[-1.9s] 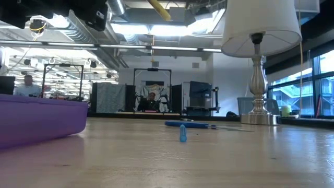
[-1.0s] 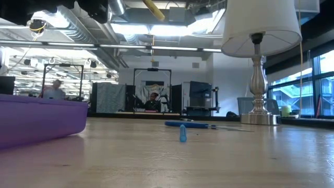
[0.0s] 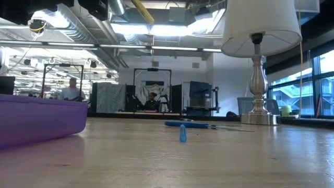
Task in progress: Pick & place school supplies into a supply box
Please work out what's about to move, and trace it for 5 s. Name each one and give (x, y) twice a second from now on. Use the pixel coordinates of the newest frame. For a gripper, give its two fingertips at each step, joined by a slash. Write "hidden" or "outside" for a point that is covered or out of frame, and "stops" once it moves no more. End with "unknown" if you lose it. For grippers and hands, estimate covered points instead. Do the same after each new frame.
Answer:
yellow highlighter: (140, 7) (139, 8) (134, 9) (106, 16) (24, 38) (26, 73) hidden hidden hidden hidden hidden
light blue pen: (183, 133) (183, 133) (183, 133) (183, 133) (183, 133) (183, 133) (183, 133) (183, 133) (183, 133) (198, 132) (198, 104)
robot's left gripper: outside outside outside outside (37, 58)/(34, 50) (40, 71)/(36, 61) (41, 65)/(35, 48) (55, 40)/(46, 22) (55, 40)/(45, 23) (55, 41)/(45, 23) (60, 43)/(51, 27)
robot's right gripper: outside outside outside (130, 29)/(141, 37) (166, 68)/(174, 69) (168, 69)/(175, 70) (171, 73)/(181, 76) (174, 100)/(189, 105) (176, 139)/(193, 140) (201, 147)/(206, 146) (202, 137)/(202, 137)

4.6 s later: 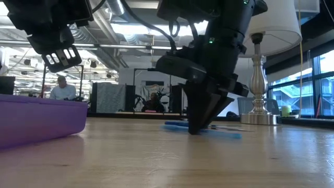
light blue pen: (201, 132) (197, 97) (193, 62) (189, 30) (194, 14) (186, 8) (166, 6) (151, 5) (150, 5) (142, 9) (140, 11)
robot's left gripper: (56, 41)/(47, 24) (68, 46)/(60, 32) (105, 28)/(98, 17) (112, 15)/(105, 5) (107, 12)/(97, 1) (95, 1)/outside outside outside outside outside outside
robot's right gripper: (204, 147)/(206, 147) (206, 130)/(206, 130) (187, 62)/(187, 62) (183, 25)/(183, 25) (202, 5)/(203, 5) outside outside outside outside outside outside

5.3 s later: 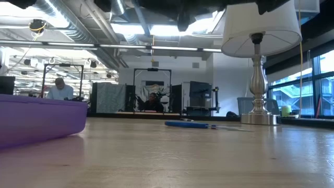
light blue pen: (138, 13) (39, 27) (30, 60) (25, 80) hidden hidden hidden hidden hidden hidden hidden
robot's left gripper: outside (79, 8)/(77, 6) (57, 73)/(56, 71) (48, 81)/(47, 79) (48, 84)/(46, 76) (70, 54)/(67, 44) (93, 34)/(88, 27) (104, 41)/(101, 36) (103, 42)/(99, 37) stops
robot's right gripper: outside (149, 64)/(153, 70) (149, 66)/(154, 71) (149, 66)/(154, 71) (149, 66)/(154, 71) (154, 71)/(161, 76) (162, 82)/(169, 84) (180, 103)/(188, 103) (177, 116)/(186, 118) (177, 111)/(185, 112) (183, 117)/(192, 117)

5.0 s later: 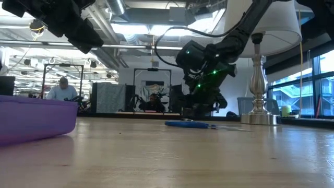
grey and black marker: (187, 120) (188, 120) (188, 120) (177, 78) (167, 36) hidden hidden hidden hidden (129, 15) (65, 34)
robot's left gripper: (102, 43)/(99, 39) (102, 43)/(99, 39) (102, 42)/(98, 38) (104, 39)/(101, 34) (114, 28)/(111, 22) (128, 26)/(124, 10) outside outside outside outside (78, 31)/(77, 27)
robot's right gripper: (183, 117)/(192, 117) (186, 123)/(192, 122) (191, 124)/(192, 124) (179, 96)/(180, 96) (167, 44)/(168, 45) outside outside outside outside outside outside/(167, 7)

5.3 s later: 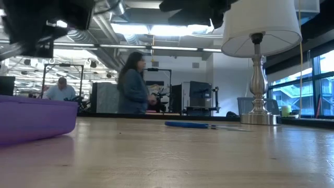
grey and black marker: (22, 47) (4, 80) hidden hidden hidden hidden hidden hidden hidden hidden hidden
blue-handled scissors: (204, 126) (204, 126) (204, 126) (204, 126) (204, 126) (204, 126) (204, 126) (204, 126) (204, 126) (201, 126) (193, 120)
robot's left gripper: (31, 53)/(31, 49) outside outside (1, 71)/outside (83, 43)/(80, 33) (98, 45)/(91, 35) (107, 50)/(97, 38) (160, 64)/(155, 58) (183, 109)/(179, 111) (177, 123)/(173, 126) (170, 127)/(168, 127)
robot's right gripper: (161, 9)/(169, 21) (160, 11)/(168, 22) (160, 11)/(168, 22) (164, 28)/(172, 36) (169, 62)/(175, 66) (169, 63)/(176, 67) (198, 90)/(207, 92) (214, 92)/(222, 94) (225, 93)/(234, 97) stops

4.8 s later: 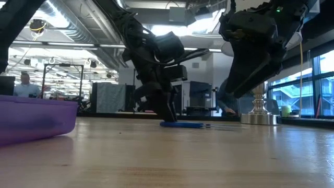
blue-handled scissors: (199, 125) (181, 109) (151, 56) (104, 25) (38, 53) (27, 83) (22, 92) hidden hidden hidden hidden
robot's left gripper: (171, 127)/(168, 128) (158, 108)/(156, 109) (131, 58)/(131, 56) (86, 28)/(89, 23) outside outside outside outside outside outside outside
robot's right gripper: (227, 93)/(235, 97) (252, 105)/(256, 106) (271, 111)/(270, 108) (299, 113)/(285, 107) (318, 111)/(297, 107) (313, 107)/(292, 105) (305, 99)/(285, 101) stops

